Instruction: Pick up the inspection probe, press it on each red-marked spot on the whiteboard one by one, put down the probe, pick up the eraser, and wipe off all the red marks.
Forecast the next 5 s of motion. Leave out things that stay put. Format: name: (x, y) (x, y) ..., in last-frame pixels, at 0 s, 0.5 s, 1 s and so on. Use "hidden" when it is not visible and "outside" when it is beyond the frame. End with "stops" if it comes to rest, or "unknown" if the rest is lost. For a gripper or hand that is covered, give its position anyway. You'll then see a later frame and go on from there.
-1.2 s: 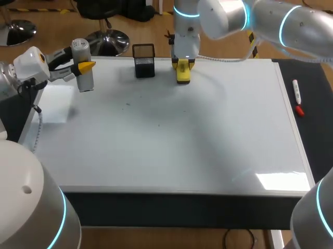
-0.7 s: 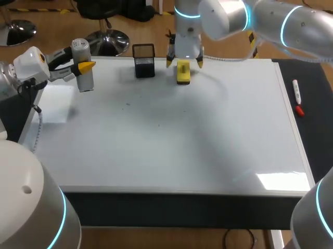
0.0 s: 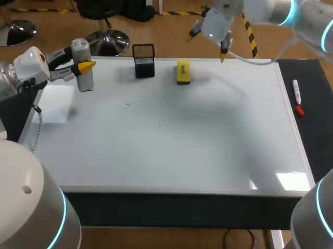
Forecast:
silver cylindrical inspection probe: (83, 65) (83, 65) (83, 65) (83, 65) (83, 65) (90, 61) (108, 41) (126, 25) (138, 24) (142, 31) (142, 38)
robot's left gripper: (86, 54) (86, 54) (86, 54) (86, 54) (86, 54) (90, 52) (109, 31) (131, 14) (143, 13) (146, 19) (145, 28)
robot's right gripper: (205, 52) (218, 39) (227, 27) (238, 28) stops

